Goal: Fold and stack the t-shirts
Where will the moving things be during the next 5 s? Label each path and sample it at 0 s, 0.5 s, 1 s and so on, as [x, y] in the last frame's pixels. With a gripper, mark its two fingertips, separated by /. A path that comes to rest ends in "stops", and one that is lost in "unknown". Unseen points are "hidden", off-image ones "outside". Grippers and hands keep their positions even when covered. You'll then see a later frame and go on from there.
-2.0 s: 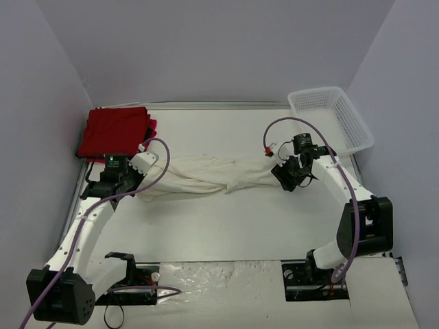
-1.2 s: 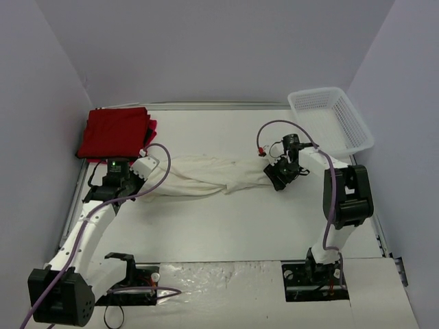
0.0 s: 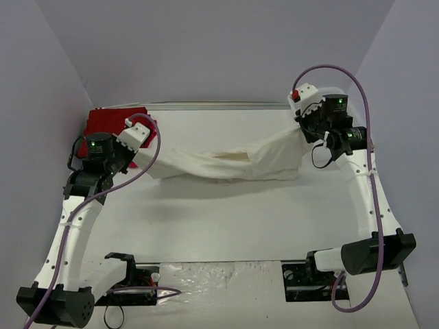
cream t-shirt: [230, 160] [227, 182] [223, 200] stops
robot's left gripper: [126, 154]/[126, 154] [122, 179]/[124, 180] [128, 206]/[135, 215] [144, 191]/[152, 202] [154, 196]/[161, 206] [164, 203]/[164, 203] [155, 184]/[155, 184] [154, 181]/[162, 190] [165, 163]/[172, 173] [182, 165]/[187, 175] [184, 171]/[188, 179]
robot's right gripper: [302, 129]/[302, 129] [307, 153]/[307, 153] [302, 162]/[302, 162] [299, 169]/[299, 169] [297, 171]/[297, 171] [297, 172]/[297, 172] [298, 171]/[298, 171] [298, 170]/[298, 170] [298, 171]/[298, 171] [297, 174]/[297, 174] [295, 176]/[295, 176]

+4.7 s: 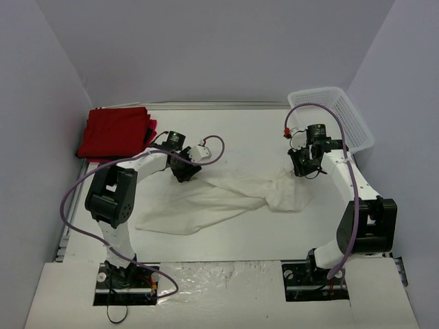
cream t-shirt: [222, 201] [222, 201] [222, 201] [222, 201] [222, 200] [221, 199] [218, 196] [212, 189] [211, 188] [217, 191] [217, 192]
robot's left gripper: [184, 171]/[188, 180] [185, 170]/[189, 178] [186, 166]/[189, 174] [185, 166]/[189, 174] [184, 164]/[188, 172] [189, 164]/[192, 172] [190, 169]/[190, 169] [176, 152]/[176, 152] [161, 165]/[161, 166] [162, 195]/[165, 201] [160, 201]/[164, 210]
robot's right gripper: [296, 175]/[296, 175] [295, 178]/[295, 178] [293, 180]/[293, 180] [292, 181]/[292, 181] [291, 183]/[291, 183] [290, 185]/[290, 185] [290, 185]/[290, 185] [295, 167]/[295, 167] [299, 160]/[299, 160] [295, 174]/[295, 174] [292, 179]/[292, 179]

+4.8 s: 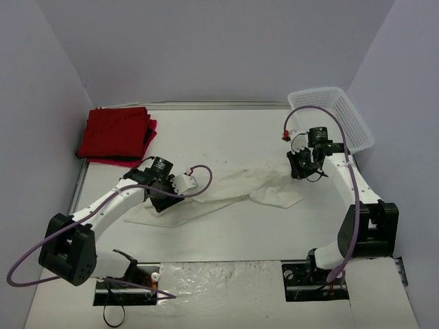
cream t-shirt: [217, 192] [217, 192] [217, 192] [211, 184] [204, 174] [221, 175] [227, 160] [233, 143] [233, 147] [226, 179] [232, 178]
robot's left gripper: [162, 199]/[165, 208] [160, 198]/[164, 207] [160, 201]/[160, 201] [154, 155]/[154, 155] [138, 148]/[138, 148] [115, 156]/[115, 156] [134, 123]/[134, 123] [120, 93]/[120, 93] [106, 133]/[106, 133] [130, 117]/[130, 117] [141, 120]/[152, 126]
robot's right gripper: [293, 177]/[293, 177] [291, 180]/[291, 180] [291, 182]/[291, 182] [299, 150]/[299, 150] [307, 137]/[307, 137] [334, 135]/[334, 135] [314, 106]/[314, 106] [327, 80]/[327, 80] [353, 109]/[353, 109] [333, 99]/[333, 99] [300, 112]/[317, 107]

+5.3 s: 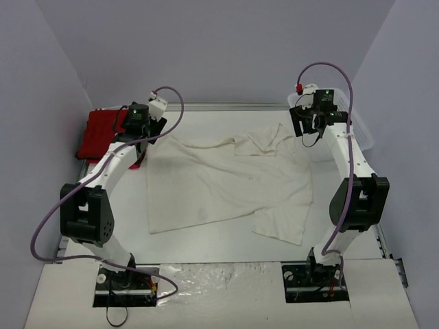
robot's left gripper: [131, 122]/[148, 130] [125, 151]/[142, 160] [119, 157]/[137, 165] [120, 162]/[138, 170] [122, 163]/[139, 170] [122, 163]/[140, 171] [123, 164]/[140, 172] [125, 165]/[141, 173] [125, 165]/[142, 173] [123, 167]/[140, 174] [125, 171]/[141, 179]
robot's right gripper: [298, 129]/[313, 124] [263, 148]/[267, 145] [251, 156]/[256, 151] [251, 154]/[253, 152] [253, 155]/[255, 153] [255, 153]/[257, 152] [253, 154]/[256, 152] [254, 153]/[254, 153] [256, 147]/[256, 147] [258, 102]/[258, 102] [256, 117]/[256, 117]

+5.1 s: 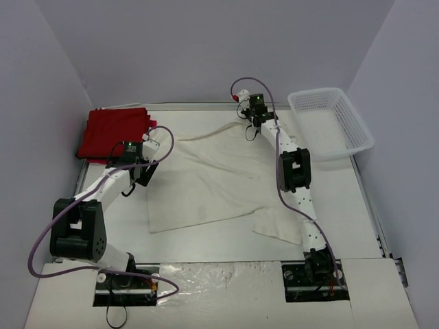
robot's left gripper: [125, 171]/[141, 179] [125, 171]/[141, 179] [126, 171]/[142, 179] [126, 166]/[144, 174] [131, 167]/[149, 176] [131, 168]/[149, 177] [132, 168]/[149, 177] [132, 169]/[149, 177] [139, 162]/[152, 168] [163, 148]/[163, 148] [165, 152]/[165, 152]
robot's right gripper: [256, 116]/[256, 116] [257, 108]/[257, 108] [259, 109]/[268, 104] [273, 91]/[280, 88] [266, 118]/[266, 118] [261, 130]/[261, 130] [264, 127]/[264, 127] [274, 124]/[274, 124] [275, 125]/[275, 125] [279, 162]/[279, 162] [279, 171]/[279, 171]

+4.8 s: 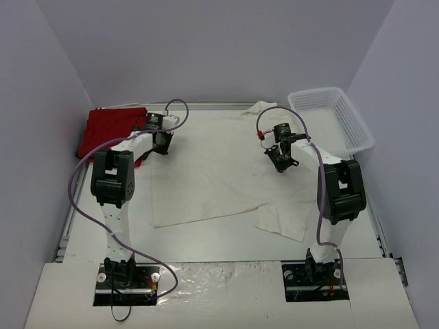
robot's left gripper: [165, 153]/[165, 153] [165, 147]/[165, 147] [165, 138]/[165, 138] [161, 133]/[161, 133] [160, 132]/[160, 132] [157, 130]/[157, 130] [156, 127]/[156, 127] [147, 126]/[151, 129] [149, 191]/[154, 197] [148, 200]/[153, 207] [148, 203]/[151, 210]
robot's right gripper: [280, 171]/[280, 171] [277, 175]/[277, 175] [276, 174]/[276, 174] [276, 173]/[276, 173] [272, 171]/[279, 167] [283, 164]/[290, 161] [286, 169]/[292, 166] [285, 175]/[292, 172] [277, 183]/[284, 177] stops

